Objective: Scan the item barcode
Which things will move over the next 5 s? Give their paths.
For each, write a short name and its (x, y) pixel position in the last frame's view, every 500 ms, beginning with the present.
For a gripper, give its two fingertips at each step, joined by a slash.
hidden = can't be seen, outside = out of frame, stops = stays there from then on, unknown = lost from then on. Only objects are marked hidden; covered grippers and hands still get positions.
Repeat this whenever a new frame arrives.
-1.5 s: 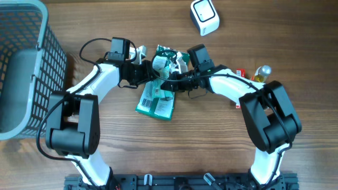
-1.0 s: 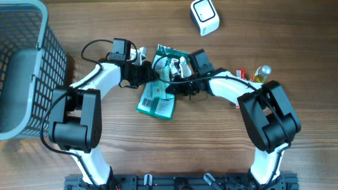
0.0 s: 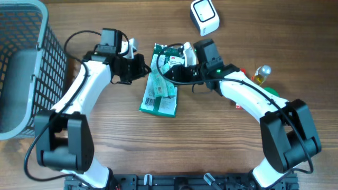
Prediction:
small mint-green packet: (163, 81) (163, 81) (164, 81) (163, 81) (162, 80) (162, 80) (163, 80) (162, 81) (163, 82) (167, 82) (182, 71)
robot's left gripper: (150, 72)/(150, 72) (154, 85)/(154, 85) (154, 89)/(154, 89) (151, 87)/(151, 87) (153, 82)/(155, 82) (155, 88)/(159, 86) (154, 92)/(157, 91) (155, 91)/(155, 91) (123, 63)/(132, 59) (96, 67)/(120, 57) (96, 67)/(119, 57)
robot's right gripper: (165, 75)/(172, 75) (168, 69)/(176, 70) (166, 77)/(174, 77) (157, 89)/(165, 89) (165, 75)/(174, 77) (165, 63)/(175, 64) (161, 71)/(170, 71) (160, 72)/(162, 73) (163, 70)/(163, 70) (166, 72)/(167, 72) (172, 83)/(173, 83)

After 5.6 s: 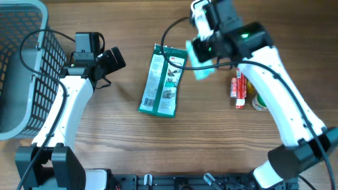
small mint-green packet: (200, 59) (203, 29) (206, 5) (207, 7) (207, 8) (203, 9) (213, 77) (214, 91) (219, 91) (224, 91) (224, 90)
robot's right gripper: (200, 47)/(201, 46) (205, 4)/(206, 4) outside (197, 1)/outside (196, 5)/(197, 5) outside (212, 67)/(213, 66) (209, 82)/(220, 80) (189, 85)/(199, 84) (206, 90)/(215, 90) (181, 87)/(192, 88)

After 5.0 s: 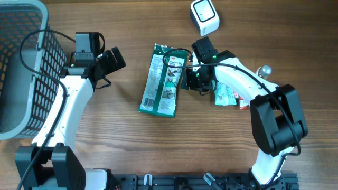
robot's left gripper: (95, 67)/(119, 57) (120, 66)/(122, 65) (147, 89)/(149, 89) (146, 94)/(149, 94) (146, 88)/(148, 88) (146, 89)/(148, 88) (146, 89)/(148, 88) (146, 89)/(148, 88) (146, 89)/(148, 88) (142, 83)/(146, 81) (114, 79)/(124, 76)
robot's right gripper: (181, 87)/(192, 88) (174, 87)/(185, 89) (174, 90)/(185, 93) (174, 89)/(185, 92) (173, 89)/(184, 92) (167, 95)/(178, 96) (165, 94)/(174, 95) (162, 92)/(168, 94) (157, 95)/(159, 95) (160, 97)/(160, 98) (161, 97)/(161, 97)

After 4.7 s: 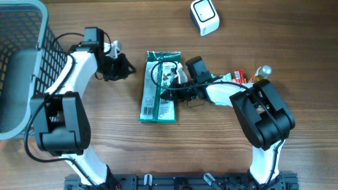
large green 3M package: (160, 87) (160, 87) (160, 87) (163, 74) (169, 49) hidden (203, 3) (204, 4) (205, 5) (204, 22) (207, 77)
robot's left gripper: (131, 74)/(135, 73) (108, 80)/(126, 75) (105, 79)/(128, 73) stops
robot's right gripper: (161, 97)/(161, 97) (161, 97)/(161, 97) (161, 97)/(161, 97) (161, 97)/(162, 97) (174, 59)/(174, 59) (191, 17)/(192, 17) outside (192, 0)/outside (189, 8)/(189, 8) (198, 18)/(198, 18) (207, 90)/(208, 90)

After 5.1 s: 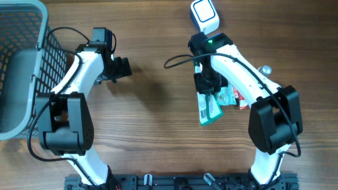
robot's right gripper: (209, 94)/(212, 94) (207, 91)/(226, 89) (191, 66)/(216, 67) (181, 40)/(205, 43) (181, 36)/(206, 40) outside/(248, 4) (276, 55)/(310, 60) (297, 99)/(327, 109) (278, 96)/(316, 85) (257, 101)/(292, 90) (248, 99)/(280, 90)

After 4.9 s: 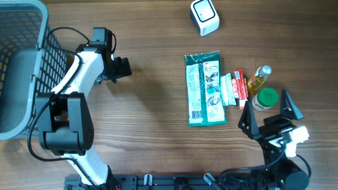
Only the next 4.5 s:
robot's left gripper: (104, 79)/(127, 73) (104, 79)/(127, 73) (104, 79)/(127, 73) (104, 79)/(127, 73) (104, 79)/(127, 73) (104, 78)/(127, 73) (95, 49)/(126, 44) (83, 85)/(116, 81) (93, 75)/(123, 76) (78, 86)/(109, 92)
robot's right gripper: (251, 100)/(283, 90) (234, 99)/(262, 93) (236, 99)/(263, 96) stops

